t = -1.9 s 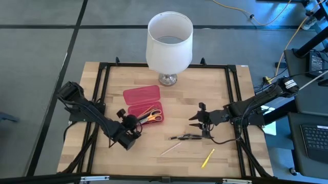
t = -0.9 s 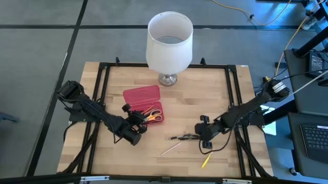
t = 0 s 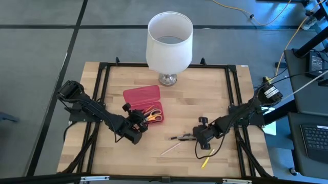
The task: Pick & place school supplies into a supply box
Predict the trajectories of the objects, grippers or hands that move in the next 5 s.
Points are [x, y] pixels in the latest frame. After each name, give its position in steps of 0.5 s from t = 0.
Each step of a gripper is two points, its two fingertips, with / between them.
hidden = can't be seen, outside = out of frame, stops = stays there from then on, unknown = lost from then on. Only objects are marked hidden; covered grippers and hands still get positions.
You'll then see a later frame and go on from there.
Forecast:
black pen: [193, 135] [193, 135] [192, 134] [181, 138] [170, 141] [163, 137] [163, 137] [162, 133] [159, 125] [152, 118] [147, 117]
robot's left gripper: [144, 110]/[145, 111] [145, 110]/[146, 112] [148, 112]/[149, 114] [161, 126]/[161, 129] [167, 132]/[167, 136] [168, 131]/[167, 137] [167, 135]/[166, 139] [167, 136]/[166, 137] [166, 126]/[166, 127] [156, 118]/[156, 119] [148, 114]/[148, 115]
robot's right gripper: [197, 136]/[197, 133] [198, 135]/[198, 134] [192, 134]/[191, 132] [172, 138]/[172, 136] [165, 147]/[164, 145] [159, 141]/[158, 139] [159, 141]/[158, 139] [159, 139]/[158, 135] [167, 132]/[166, 125] [181, 132]/[180, 125] [181, 132]/[180, 125]

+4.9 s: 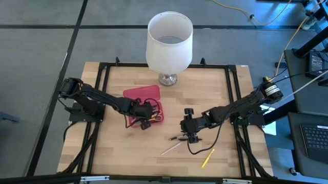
gray marker with black cap: [179, 136] [179, 136] [179, 136] [179, 136] [179, 136] [180, 136] [181, 133] [183, 128] [173, 126] [167, 127] [165, 128]
robot's left gripper: [148, 115]/[148, 116] [146, 118]/[146, 119] [146, 119]/[147, 120] [146, 119]/[146, 120] [146, 119]/[147, 120] [148, 119]/[148, 120] [150, 121]/[151, 123] [151, 114]/[152, 119] [163, 118]/[163, 124] [168, 122]/[168, 128] [168, 125]/[167, 131]
robot's right gripper: [181, 132]/[180, 125] [181, 132]/[180, 125] [183, 137]/[182, 131] [184, 137]/[182, 131] [186, 137]/[185, 132] [185, 135]/[185, 134] [187, 133]/[187, 132] [187, 130]/[187, 129] [180, 124]/[180, 123] [171, 127]/[171, 125] [170, 127]/[170, 125]

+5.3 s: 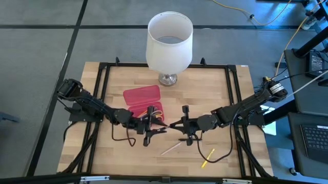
gray marker with black cap: [165, 128] [164, 128] [161, 126] [157, 120] [148, 118] stops
robot's left gripper: [167, 126]/[167, 131] [167, 129]/[167, 130] [168, 125]/[168, 126] [166, 117]/[166, 118] [153, 115]/[154, 116] [149, 113]/[149, 113] [148, 114]/[148, 114] stops
robot's right gripper: [171, 127]/[170, 125] [171, 127]/[171, 125] [174, 130]/[174, 125] [182, 128]/[182, 123] [182, 128]/[182, 123] [182, 128]/[182, 123] [182, 132]/[182, 127] [184, 137]/[183, 132] [184, 138]/[183, 133] [184, 143]/[183, 138] [184, 140]/[184, 138]

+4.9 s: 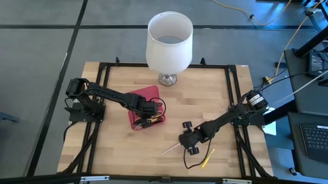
black pen: [190, 140] [188, 134] [185, 129] [180, 130] [175, 130] [170, 130] [168, 130] [165, 128] [164, 127] [162, 123] [152, 121]
robot's left gripper: [147, 114]/[148, 116] [149, 114]/[150, 116] [163, 116]/[163, 118] [168, 122]/[168, 125] [168, 122]/[168, 126] [169, 120]/[168, 126] [170, 122]/[169, 127] [169, 124]/[169, 128] [169, 126]/[169, 127] [168, 122]/[168, 123] [153, 120]/[153, 121]
robot's right gripper: [184, 141]/[184, 138] [186, 135]/[185, 134] [178, 130]/[178, 129] [172, 130]/[172, 129] [169, 130]/[169, 128] [170, 134]/[169, 133] [169, 133]/[168, 132] [164, 129]/[164, 128] [165, 129]/[165, 128] [170, 131]/[169, 127] [184, 130]/[183, 126]

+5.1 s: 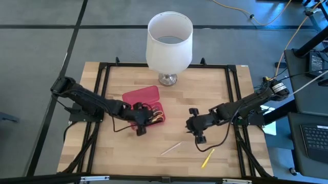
robot's left gripper: [150, 121]/[150, 121] [140, 121]/[141, 121] [140, 120]/[141, 121] [140, 120]/[141, 121] [140, 121]/[142, 124] [157, 126]/[157, 131] [160, 142]/[158, 147] [160, 150]/[158, 155] [161, 146]/[159, 152] stops
robot's right gripper: [187, 132]/[186, 128] [196, 147]/[194, 142] [198, 150]/[196, 145] [199, 150]/[196, 146] [196, 152]/[194, 148] [196, 152]/[194, 148] [202, 160]/[199, 156] [203, 163]/[200, 159] [205, 167]/[202, 163] stops

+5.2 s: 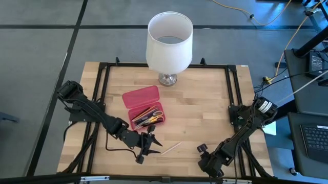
yellow highlighter: [208, 158] [208, 158] hidden [198, 153] [191, 154] [183, 154] [179, 154] [179, 154] [178, 154] [169, 141] [159, 127]
robot's left gripper: [163, 146]/[161, 152] [163, 145]/[161, 151] [163, 145]/[161, 151] [163, 145]/[161, 151] [177, 144]/[176, 150] [184, 147]/[183, 152] [183, 150]/[182, 154] [181, 154]/[181, 155] [181, 152]/[181, 153] [182, 144]/[182, 145] [164, 126]/[164, 127]
robot's right gripper: [205, 167]/[202, 163] [204, 163]/[202, 160] [202, 164]/[201, 162] [194, 157]/[193, 155] [186, 160]/[185, 157] [179, 162]/[178, 158] [176, 161]/[175, 157] [176, 161]/[175, 157] [176, 160]/[175, 157] [178, 158]/[176, 148] [190, 147]/[190, 137]

